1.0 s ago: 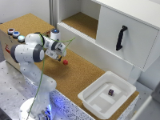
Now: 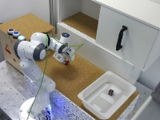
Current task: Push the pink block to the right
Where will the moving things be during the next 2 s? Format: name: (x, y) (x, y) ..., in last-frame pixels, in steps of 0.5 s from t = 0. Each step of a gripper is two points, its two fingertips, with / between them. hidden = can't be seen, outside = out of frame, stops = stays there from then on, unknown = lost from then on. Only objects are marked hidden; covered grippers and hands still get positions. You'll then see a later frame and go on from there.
pinkish-red block: (67, 63) (71, 65) (75, 67) (77, 68) (77, 69)
gripper: (66, 58)/(66, 58) (70, 60)/(70, 60) (74, 61)/(74, 61) (76, 62)/(76, 62) (76, 58)/(75, 58)

